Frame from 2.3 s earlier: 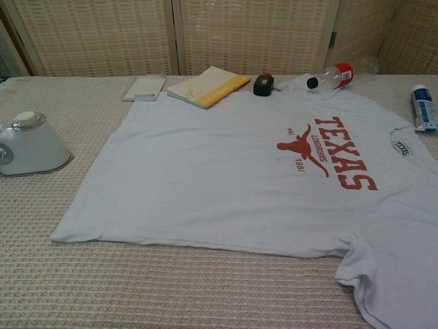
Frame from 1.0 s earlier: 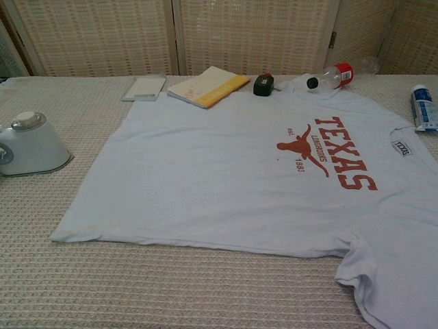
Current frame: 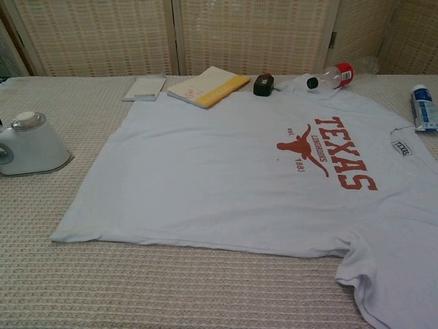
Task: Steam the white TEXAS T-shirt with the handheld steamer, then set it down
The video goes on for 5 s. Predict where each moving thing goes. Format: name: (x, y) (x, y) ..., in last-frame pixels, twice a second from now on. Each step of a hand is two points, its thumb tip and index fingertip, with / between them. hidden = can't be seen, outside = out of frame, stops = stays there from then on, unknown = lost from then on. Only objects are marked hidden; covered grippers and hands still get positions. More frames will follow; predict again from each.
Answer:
white handheld steamer: (26, 146) (28, 124) (42, 104) (105, 101) (158, 131) (166, 142) (123, 128) (94, 99) (154, 141) (149, 155) (108, 137)
left robot hand: outside outside (21, 115)/(22, 80) (86, 110)/(86, 75) (141, 133)/(142, 101) (151, 142)/(151, 115) (108, 128)/(106, 104) (80, 106)/(73, 80) (138, 143)/(135, 115) (130, 156)/(131, 128) (88, 142)/(87, 115)
right robot hand: outside outside (424, 189)/(377, 159) (372, 205)/(322, 189) (360, 209)/(314, 192) (358, 215)/(313, 198) stops

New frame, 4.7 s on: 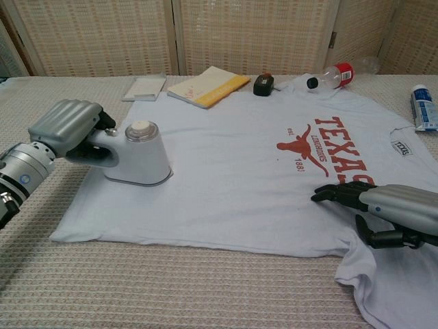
white handheld steamer: (129, 153) (93, 126) (141, 166) (114, 172) (97, 137) (149, 138) (162, 149) (146, 160) (135, 184) (105, 183) (44, 130)
left robot hand: (110, 154)/(112, 128) (74, 134)/(70, 106) (117, 166)/(121, 138) (93, 171)/(97, 143) (77, 140)/(78, 112) (129, 137)/(131, 111) (142, 147)/(145, 123) (125, 159)/(130, 134) (111, 183)/(118, 155) (79, 181)/(89, 154) (23, 136)/(19, 107)
right robot hand: (358, 215)/(311, 199) (357, 214)/(311, 197) (361, 214)/(314, 198) (360, 216)/(314, 199) (361, 217)/(314, 199) (364, 217)/(317, 199) (366, 217)/(319, 199) (367, 217)/(319, 199) (369, 218)/(321, 199) (372, 217)/(323, 199) (383, 191)/(330, 171)

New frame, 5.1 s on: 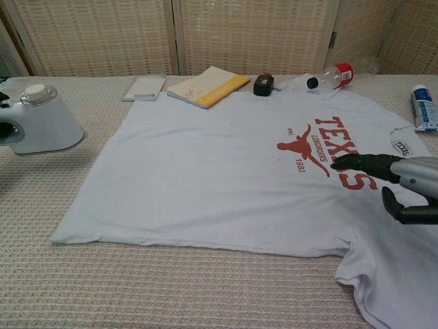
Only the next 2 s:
white handheld steamer: (36, 121) (29, 145) stops
left robot hand: (15, 130)/(9, 100) (10, 151)/(19, 113) (7, 152)/(16, 95) outside outside
right robot hand: (385, 187)/(331, 167) (410, 172)/(374, 122) (437, 134)/(415, 83) outside outside

